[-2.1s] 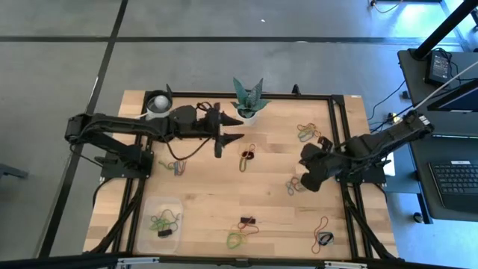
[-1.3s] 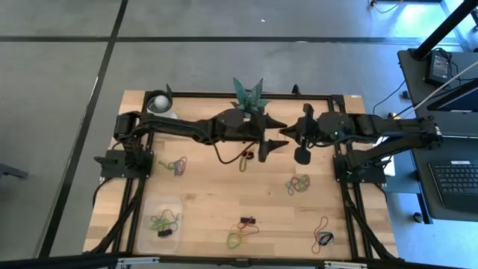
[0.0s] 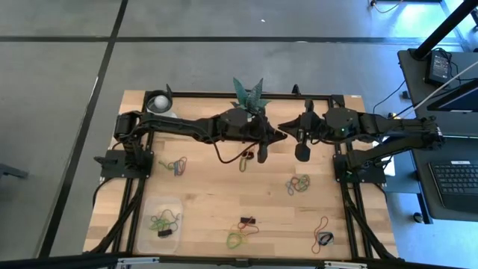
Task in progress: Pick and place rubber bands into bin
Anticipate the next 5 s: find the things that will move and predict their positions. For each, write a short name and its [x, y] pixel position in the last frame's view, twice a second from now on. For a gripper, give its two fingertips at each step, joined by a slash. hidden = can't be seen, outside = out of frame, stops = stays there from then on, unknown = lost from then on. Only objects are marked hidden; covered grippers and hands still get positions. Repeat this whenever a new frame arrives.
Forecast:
yellow rubber band: [278, 134] hidden hidden hidden hidden hidden hidden [158, 223] stops
robot's left gripper: [287, 137]/[287, 137] [272, 133]/[272, 133] [230, 145]/[230, 145] [197, 190]/[197, 190] [165, 215]/[165, 215] [156, 224]/[157, 224] [156, 220]/[160, 227] [177, 205]/[179, 210] [215, 185]/[215, 185] [231, 158]/[231, 158] [236, 151]/[236, 151]
robot's right gripper: [278, 128]/[278, 126] [285, 133]/[287, 126] [289, 138]/[292, 133] [283, 160]/[285, 156] [277, 175]/[279, 170] [277, 175]/[279, 170] [274, 175]/[276, 171] [276, 174]/[279, 170] [294, 170]/[294, 169] [300, 143]/[301, 142] [312, 132]/[312, 131]

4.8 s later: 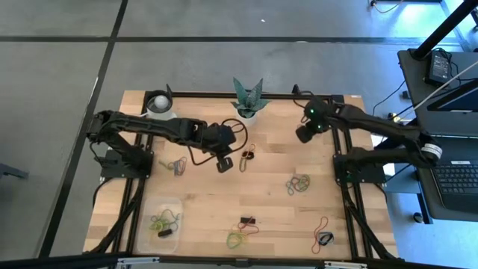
light blue rubber band: hidden hidden hidden hidden hidden hidden [295, 132] [284, 133] [266, 135] [249, 144] [250, 143]
robot's left gripper: [232, 152]/[232, 152] [244, 149]/[244, 149] [245, 146]/[245, 146] [245, 147]/[245, 147] [245, 147]/[245, 147] [245, 146]/[245, 146] [245, 143]/[245, 143] [248, 131]/[249, 135] [260, 131]/[261, 144] [262, 140]/[262, 155] [262, 142]/[262, 156]
robot's right gripper: [306, 129]/[307, 128] [310, 132]/[311, 131] [309, 138]/[314, 135] [302, 144]/[305, 140] [302, 144]/[303, 141] [301, 144]/[301, 142] [303, 145]/[303, 145] [295, 139]/[295, 139] [270, 136]/[270, 136] [249, 144]/[249, 144] [252, 145]/[252, 145]

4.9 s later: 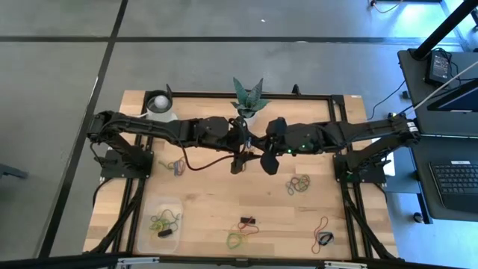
light blue rubber band: [249, 143] [255, 142] [256, 145] [256, 145] hidden hidden hidden [174, 229] stops
robot's left gripper: [262, 142]/[262, 156] [260, 139]/[261, 151] [260, 147]/[260, 147] [255, 146]/[255, 146] [220, 174]/[220, 174] [176, 219]/[176, 219] [166, 227]/[172, 229] [185, 207]/[191, 210] [198, 157]/[200, 160] [201, 143]/[201, 144] [184, 150]/[185, 152]
robot's right gripper: [251, 144]/[251, 144] [258, 141]/[258, 141] [258, 142]/[258, 142] [275, 151]/[277, 145] [304, 165]/[306, 160] [296, 184]/[298, 179] [293, 186]/[294, 181] [293, 186]/[294, 181] [291, 182]/[293, 178] [288, 174]/[291, 170] [286, 167]/[290, 164]

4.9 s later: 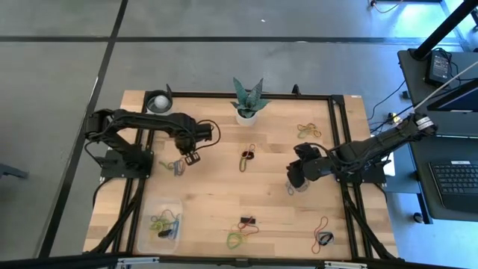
red rubber band: [180, 166] [180, 166] [180, 164] [181, 160] [183, 157] [204, 174] [208, 178] hidden [204, 176] [203, 176] hidden
grey-blue rubber band: [177, 168] [177, 168] [178, 165] [178, 161] [181, 157] hidden hidden hidden [187, 155] stops
robot's left gripper: [185, 150]/[186, 151] [180, 152]/[183, 157] [182, 156]/[184, 159] [182, 158]/[182, 158] [186, 148]/[186, 148] [190, 158]/[190, 158] [185, 177]/[185, 177] [198, 165]/[204, 172] [212, 172]/[218, 183] [210, 178]/[216, 187] [207, 181]/[208, 181]

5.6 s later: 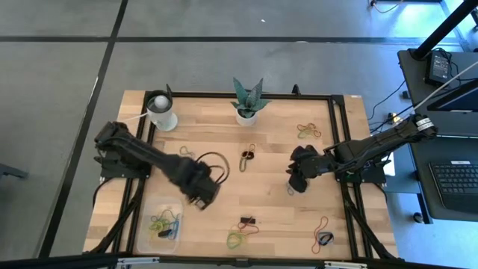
robot's left gripper: [191, 191]/[191, 191] [165, 218]/[166, 218] [164, 217]/[164, 217] [157, 213]/[159, 220] [174, 193]/[175, 199] [219, 174]/[219, 174] [227, 158]/[227, 158] [217, 144]/[217, 144] [211, 138]/[211, 138] stops
robot's right gripper: [287, 172]/[289, 168] [286, 173]/[288, 168] [281, 173]/[284, 169] [281, 172]/[284, 170] [281, 173]/[284, 169] [276, 163]/[278, 159] [264, 146]/[266, 142] [256, 152]/[257, 147] [252, 161]/[252, 156] [253, 161]/[253, 157] [247, 164]/[247, 164]

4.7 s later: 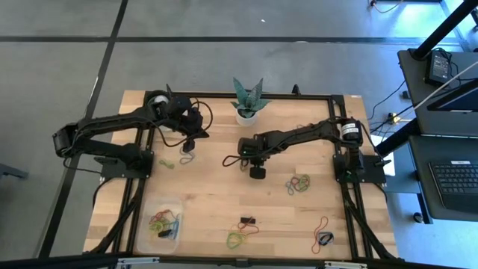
robot's left gripper: [209, 137]/[209, 137] [210, 136]/[210, 137] [210, 142]/[210, 142] [211, 142]/[211, 142] [212, 141]/[212, 141] [213, 140]/[213, 140] [215, 138]/[215, 138] [227, 129]/[226, 137] [234, 115]/[234, 130] [238, 119]/[237, 131] [237, 121]/[237, 125]
robot's right gripper: [253, 162]/[253, 161] [244, 157]/[244, 157] [250, 164]/[250, 164] [251, 164]/[251, 164] [244, 163]/[244, 163] [254, 165]/[254, 165] [253, 158]/[253, 158] [247, 135]/[247, 135] [233, 129]/[233, 129] [232, 132]/[232, 132] [231, 132]/[231, 132]

